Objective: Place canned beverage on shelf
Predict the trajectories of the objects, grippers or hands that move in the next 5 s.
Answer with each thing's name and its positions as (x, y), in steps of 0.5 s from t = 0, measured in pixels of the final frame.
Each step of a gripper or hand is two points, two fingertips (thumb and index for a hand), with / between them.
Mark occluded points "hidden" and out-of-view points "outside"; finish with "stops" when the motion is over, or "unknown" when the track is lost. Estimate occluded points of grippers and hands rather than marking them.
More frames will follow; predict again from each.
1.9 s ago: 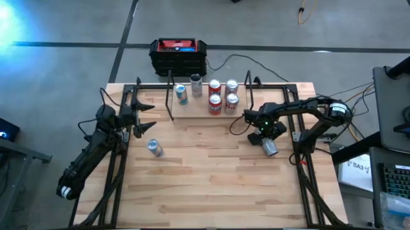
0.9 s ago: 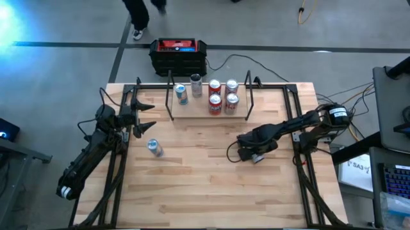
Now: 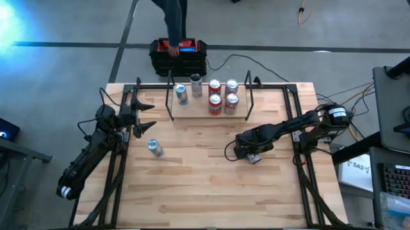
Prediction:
silver beverage can with dark lid: (253, 155) (252, 158) (254, 168) (260, 181) (261, 184) (263, 187) stops
human hand: (178, 54)/(174, 57) (178, 52)/(177, 56) (174, 44)/(170, 49) outside outside outside outside outside outside outside outside
robot's right gripper: (241, 156)/(252, 153) (242, 155)/(251, 153) (243, 169)/(252, 168) (251, 186)/(259, 182) (252, 186)/(262, 183) (257, 196)/(268, 193) (256, 202)/(267, 199) (256, 202)/(268, 198) (256, 201)/(268, 197) (254, 200)/(270, 194) (256, 198)/(272, 192)

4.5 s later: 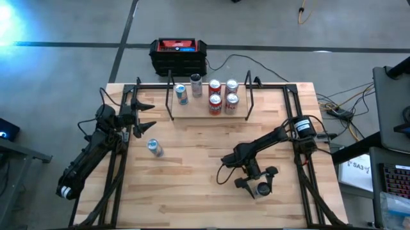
robot's right gripper: (254, 200)/(270, 194) (256, 198)/(272, 192) (257, 189)/(271, 182) (262, 188)/(269, 176) (260, 189)/(264, 175) (260, 184)/(261, 168) (265, 186)/(258, 170) (255, 184)/(245, 167) (270, 194)/(263, 176) (276, 200)/(269, 182) (277, 203)/(271, 184)

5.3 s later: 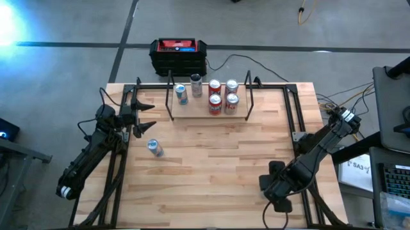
silver beverage can with dark lid: hidden hidden (270, 190) hidden hidden hidden (253, 184) (250, 184) stops
robot's right gripper: (275, 203)/(272, 185) (273, 204)/(272, 186) (276, 198)/(274, 185) (274, 197)/(271, 185) (258, 188)/(265, 181) (250, 184)/(261, 183) (253, 188)/(258, 180) (256, 190)/(255, 178) (251, 186)/(259, 180) (248, 183)/(259, 183) (246, 182)/(258, 184)

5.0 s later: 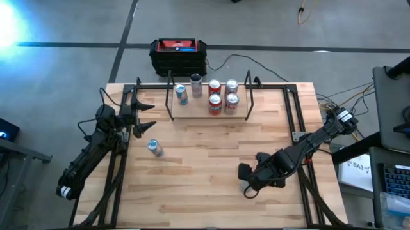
silver beverage can with dark lid: (248, 185) (244, 191) (241, 194) (239, 194) hidden hidden hidden hidden (209, 136) stops
robot's right gripper: (246, 182)/(258, 184) (241, 183)/(253, 185) (240, 180)/(251, 177) (236, 169)/(247, 168) (221, 164)/(232, 161) (208, 152)/(217, 146) (203, 140)/(211, 135) (200, 134)/(209, 128) (200, 134)/(209, 127) (199, 137)/(210, 126) (199, 134)/(214, 130)

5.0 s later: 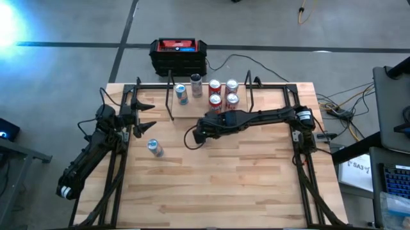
silver beverage can with dark lid: (209, 135) (208, 135) (206, 134) (205, 134) (204, 134) (204, 134) (204, 135) (211, 136) (217, 136) stops
robot's right gripper: (199, 134)/(214, 130) (201, 136)/(217, 132) (196, 136)/(209, 128) (196, 132)/(209, 124) (196, 133)/(209, 124) (198, 130)/(206, 126) (197, 131)/(208, 129) (203, 130)/(215, 130) (212, 128)/(223, 132) (217, 125)/(225, 133) (215, 126)/(225, 134)

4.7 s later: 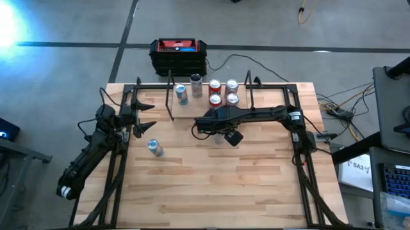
robot's right gripper: (216, 125)/(225, 133) (214, 125)/(225, 134) (211, 129)/(227, 129) (214, 137)/(224, 123) (219, 139)/(222, 123) (221, 140)/(224, 124) (214, 134)/(218, 125) (214, 133)/(220, 126) (214, 126)/(226, 126) (220, 131)/(230, 134) (224, 130)/(233, 136)

